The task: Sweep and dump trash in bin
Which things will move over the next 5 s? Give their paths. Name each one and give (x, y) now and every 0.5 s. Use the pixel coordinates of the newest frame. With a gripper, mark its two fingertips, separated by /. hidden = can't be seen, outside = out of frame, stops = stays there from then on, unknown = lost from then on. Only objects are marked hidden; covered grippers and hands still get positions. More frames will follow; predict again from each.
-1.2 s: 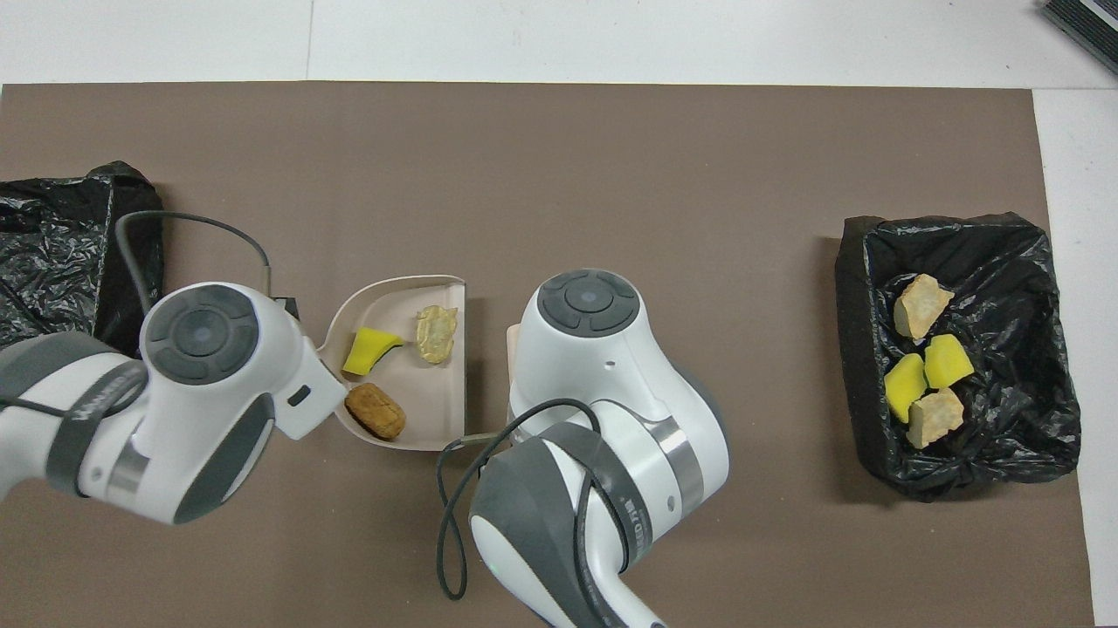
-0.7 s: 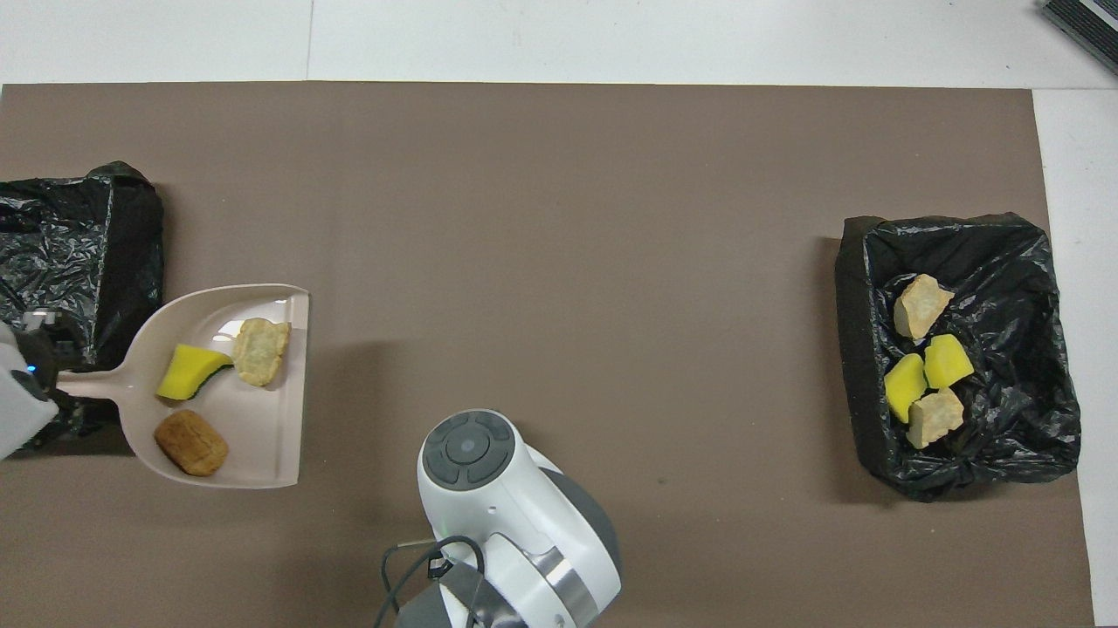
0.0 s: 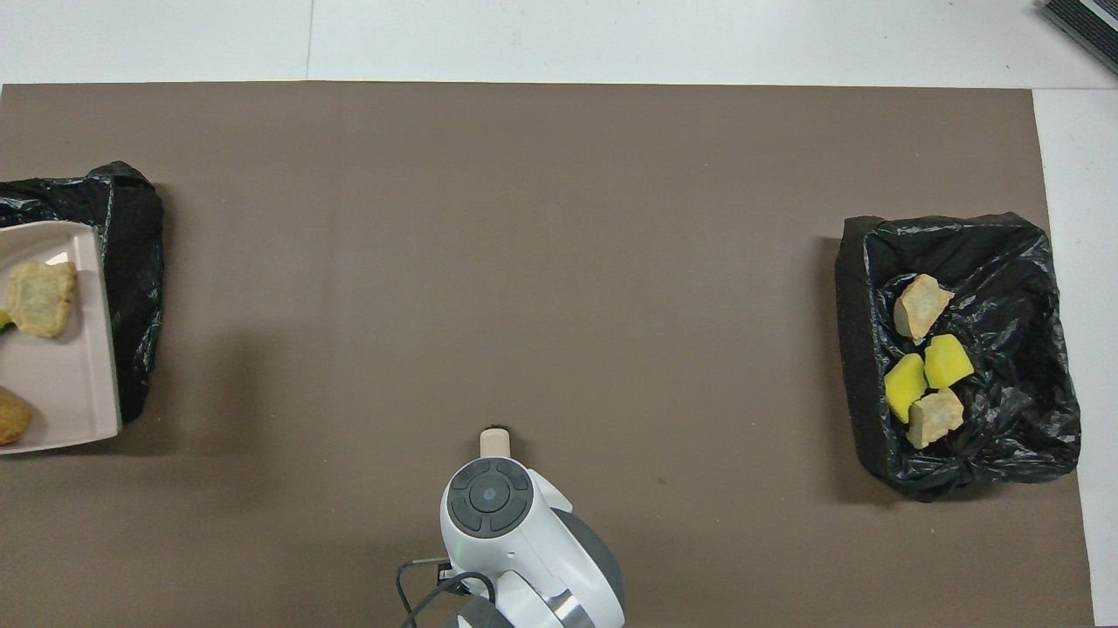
beige dustpan: (7, 338) hidden hidden hidden hidden hidden (14, 295) (152, 306) (348, 305) (453, 271) (480, 251)
pale pastry piece: (40, 298) hidden hidden (80, 297) (80, 297) (80, 297) hidden hidden hidden (80, 297) (80, 297)
brown bread piece: (0, 417) hidden hidden (70, 354) (70, 354) (70, 354) hidden hidden hidden (70, 354) (70, 354)
robot's left gripper: outside outside outside outside outside outside outside outside (248, 360)/(236, 335) (407, 342)/(386, 329) (462, 319)/(439, 314)
robot's right gripper: (512, 588)/(490, 589) (548, 547)/(477, 545) (616, 453)/(539, 447) (721, 403)/(640, 407) (856, 365)/(774, 377) (1010, 330)/(922, 341) (1110, 308)/(1014, 310) (1083, 310)/(986, 316) (1060, 318)/(962, 327) (1075, 316)/(979, 324) (1068, 320)/(971, 330)

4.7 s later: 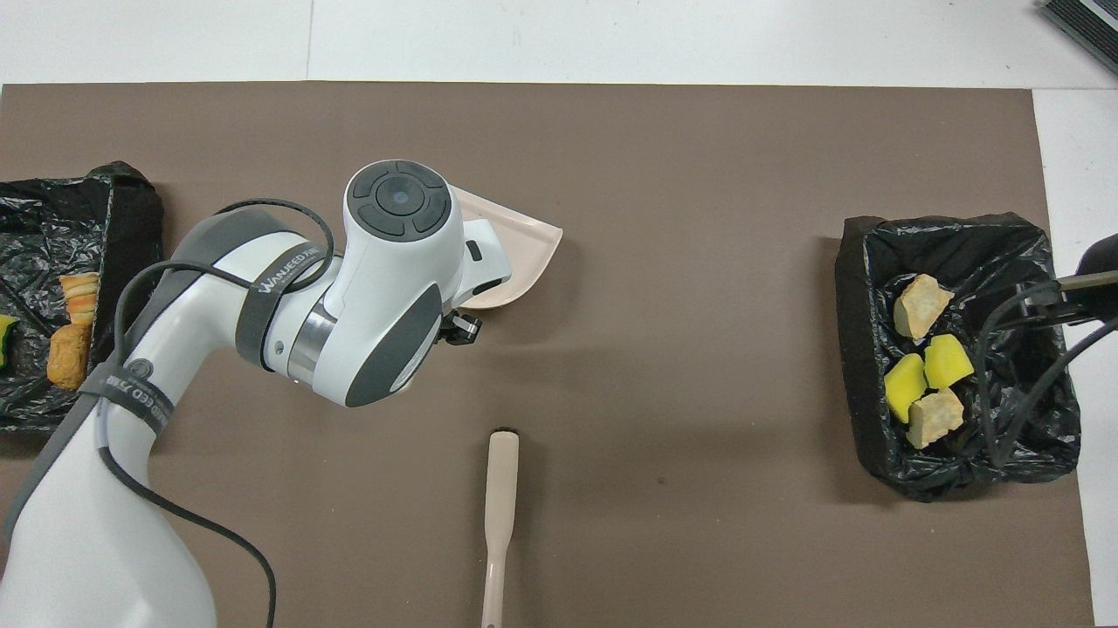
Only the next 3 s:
beige dustpan: (473, 255) (484, 250) (524, 253) stops
robot's left gripper: (433, 333)/(411, 324) (474, 319)/(451, 316) (525, 317)/(503, 314) (536, 307)/(490, 302) (454, 262)/(377, 261) (252, 294)/(159, 281) (161, 317)/(60, 305)
robot's right gripper: (1070, 314)/(974, 324) (1066, 324)/(970, 334) (1065, 326)/(969, 336) (1057, 326)/(961, 337) (1046, 325)/(951, 338) stops

